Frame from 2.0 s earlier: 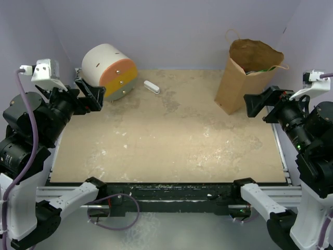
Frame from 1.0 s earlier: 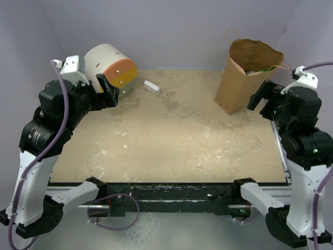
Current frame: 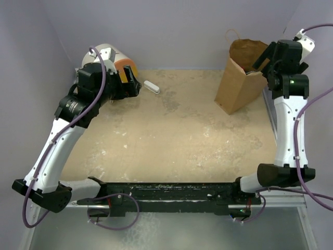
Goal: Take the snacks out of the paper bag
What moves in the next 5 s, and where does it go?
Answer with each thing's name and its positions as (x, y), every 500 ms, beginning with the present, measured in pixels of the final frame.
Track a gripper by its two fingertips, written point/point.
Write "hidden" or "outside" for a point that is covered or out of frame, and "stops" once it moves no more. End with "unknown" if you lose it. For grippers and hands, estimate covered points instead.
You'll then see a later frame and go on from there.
brown paper bag: (247, 76) (247, 76) (247, 76) (247, 76) (243, 76) (229, 88) (206, 111) (185, 120) stops
green Chuba cassava chips bag: (258, 77) (258, 77) (258, 77) (258, 77) (249, 77) (225, 86) (199, 109) (174, 123) (172, 123) stops
blue Kettle chips bag: (250, 76) (250, 76) (250, 76) (250, 76) hidden hidden (209, 112) (190, 126) stops
red snack packet: (243, 72) (243, 72) (243, 72) (243, 72) hidden hidden (211, 106) (191, 118) (189, 119) stops
robot's left gripper: (121, 86)/(140, 85) (121, 82)/(141, 82) (122, 80)/(142, 82) (121, 80)/(141, 82) (122, 80)/(142, 81) (125, 85)/(144, 83) (131, 87)/(147, 79) (122, 70)/(133, 55) (120, 67)/(130, 52) (132, 103)/(145, 93) (145, 120)/(160, 111)
robot's right gripper: (261, 63)/(280, 76) (272, 53)/(289, 68) (273, 59)/(287, 73) (271, 64)/(271, 64) (257, 65)/(257, 65) (218, 77)/(218, 77) (181, 98)/(181, 98) (156, 120)/(156, 120) (155, 116)/(166, 115) (183, 123)/(200, 119) (204, 89)/(226, 89)

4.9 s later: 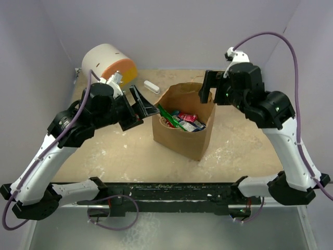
brown paper bag: (184, 120) (184, 120) (184, 120) (180, 118) (149, 107) (154, 107) (155, 107) (155, 107) (155, 107) (149, 107) (125, 113)
green Chuba cassava chips bag: (171, 121) (171, 121) (170, 120) (163, 111) (134, 99) (140, 98) (140, 98) (140, 98) (140, 98) (138, 97) (117, 103)
blue Kettle chips bag: (188, 126) (188, 126) (188, 125) (176, 117) (145, 104) (148, 104) (148, 104) (148, 104) (148, 104) (146, 103) (124, 108)
red snack packet: (188, 118) (188, 118) (188, 117) (183, 116) (159, 106) (162, 107) (162, 107) (162, 107) (162, 107) (158, 106) (134, 117)
teal snack packet: (176, 114) (176, 114) (176, 114) (176, 111) (161, 103) (166, 105) (166, 105) (166, 105) (166, 105) (163, 105) (138, 112)
robot's left gripper: (144, 120)/(159, 110) (164, 126)/(175, 121) (161, 110)/(161, 110) (147, 98)/(147, 98) (116, 83)/(117, 82) (104, 90)/(121, 82) (108, 89)/(124, 81) (115, 85)/(119, 83) (117, 82)/(117, 82) (110, 78)/(110, 78) (92, 70)/(92, 70)
robot's right gripper: (201, 92)/(223, 92) (200, 85)/(220, 86) (200, 81)/(212, 83) (200, 78)/(200, 78) (177, 88)/(177, 88) (175, 80)/(186, 81) (199, 75)/(209, 83) (213, 80)/(225, 89) (196, 85)/(207, 91) (187, 90)/(188, 91) (161, 103)/(161, 103)

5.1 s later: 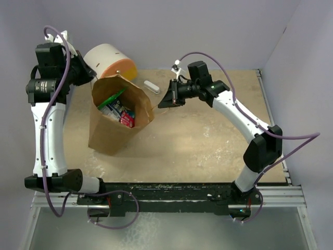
brown paper bag: (118, 115) (132, 121) (138, 128) (138, 128) (138, 128) (138, 128) (137, 127) (137, 127) stops
green Chuba cassava chips bag: (111, 104) (130, 111) (147, 122) (147, 122) (147, 123) (148, 123) (147, 121) (148, 118) (158, 121) (176, 130) (218, 120)
blue Kettle chips bag: (117, 109) (133, 121) (154, 133) (155, 133) (155, 134) (155, 134) (155, 132) (154, 133) (153, 135) stops
red snack packet: (126, 120) (136, 126) hidden hidden hidden hidden hidden hidden hidden hidden hidden
teal snack packet: (130, 115) (138, 120) hidden hidden hidden hidden hidden hidden hidden (139, 123) (138, 123)
robot's left gripper: (96, 72)/(96, 72) (120, 95)/(120, 95) (135, 110)/(135, 110) (136, 109)/(136, 109) (136, 111)/(136, 111) (137, 111)/(137, 111) (137, 115)/(137, 115) (134, 114)/(134, 114) (130, 109)/(130, 109) (126, 103)/(126, 103) (123, 100)/(123, 100)
robot's right gripper: (159, 106)/(159, 106) (176, 127)/(176, 127) (184, 130)/(190, 130) (174, 123)/(181, 126) (161, 120)/(165, 124) (155, 123)/(158, 126) (154, 116)/(156, 118) (155, 112)/(155, 112) (162, 108)/(162, 108) (189, 110)/(189, 110) (220, 94)/(220, 94)

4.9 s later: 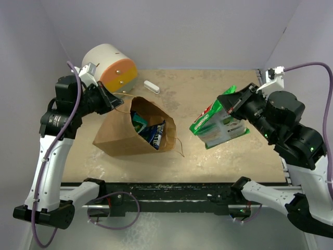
green Chuba cassava chips bag: (219, 123) (208, 98) (217, 91) (226, 116) (227, 128) (229, 135) stops
blue Kettle chips bag: (151, 134) (151, 133) (152, 134) (153, 135) (153, 136) (153, 143) (153, 144) (153, 144) (153, 144) (153, 143) (154, 139)
teal snack packet: (138, 123) (137, 122) (138, 123) (139, 123) (139, 124) (141, 128) stops
robot's left gripper: (123, 101)/(123, 101) (122, 99)/(122, 99) (126, 103)/(126, 103) (130, 105)/(130, 105) (131, 108)/(131, 108) (134, 117)/(134, 117) (136, 119)/(136, 119) (136, 119)/(136, 119) (136, 119)/(136, 119) (134, 119)/(134, 119) (130, 115)/(130, 115)
robot's right gripper: (218, 95)/(218, 95) (223, 76)/(223, 76) (232, 72)/(232, 72) (248, 112)/(248, 112) (248, 140)/(249, 142) (243, 136)/(248, 141) (207, 136)/(214, 140) (162, 152)/(169, 153) (157, 146)/(161, 149) (158, 146)/(158, 146) (159, 138)/(159, 138)

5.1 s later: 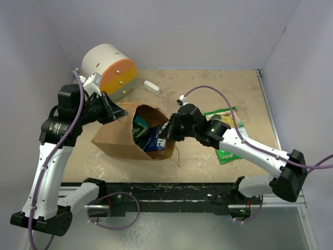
blue Kettle chips bag: (155, 138) (173, 126) (196, 114) (217, 109) (220, 113) (223, 118) (226, 126) (227, 133) stops
blue Burts chips bag: hidden hidden (147, 145) (147, 145) (147, 145) (147, 145) (147, 145) (147, 145) (148, 146) (149, 149) (150, 151)
robot's left gripper: (127, 112)/(127, 112) (123, 109)/(123, 109) (123, 108)/(123, 108) (125, 102)/(125, 102) (124, 100)/(124, 100) (125, 101)/(125, 101) (125, 102)/(125, 102) (126, 106)/(126, 106) (130, 111)/(130, 111) (139, 124)/(139, 124) (141, 126)/(141, 126)
robot's right gripper: (160, 136)/(160, 136) (170, 125)/(170, 125) (198, 102)/(198, 102) (222, 100)/(222, 100) (227, 101)/(227, 101) (232, 122)/(232, 122) (235, 139)/(235, 139) (231, 142)/(237, 150) (230, 143)/(240, 155) (204, 134)/(216, 141) (163, 145)/(171, 149)

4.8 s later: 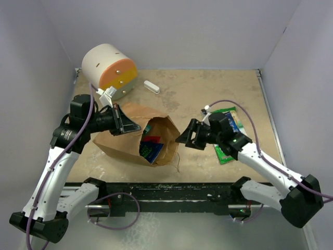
blue Burts chips bag: (150, 151) (149, 151) (148, 153) (149, 152) (150, 151) (164, 147) (183, 132) (213, 114) (222, 113) (224, 122) (226, 129)
robot's left gripper: (141, 127)/(141, 127) (141, 126)/(141, 126) (141, 128)/(141, 128) (140, 129)/(140, 129) (139, 127)/(139, 127) (139, 125)/(139, 125) (140, 124)/(140, 124) (141, 121)/(141, 121) (143, 118)/(143, 118) stops
robot's right gripper: (176, 141)/(184, 145) (153, 151)/(161, 156) (149, 154)/(154, 158) (150, 154)/(150, 154) (154, 149)/(154, 149) (166, 144)/(166, 144) (186, 123)/(186, 123) (218, 103)/(218, 103) (228, 102)/(228, 102) (232, 121)/(232, 121) (234, 135)/(235, 136)

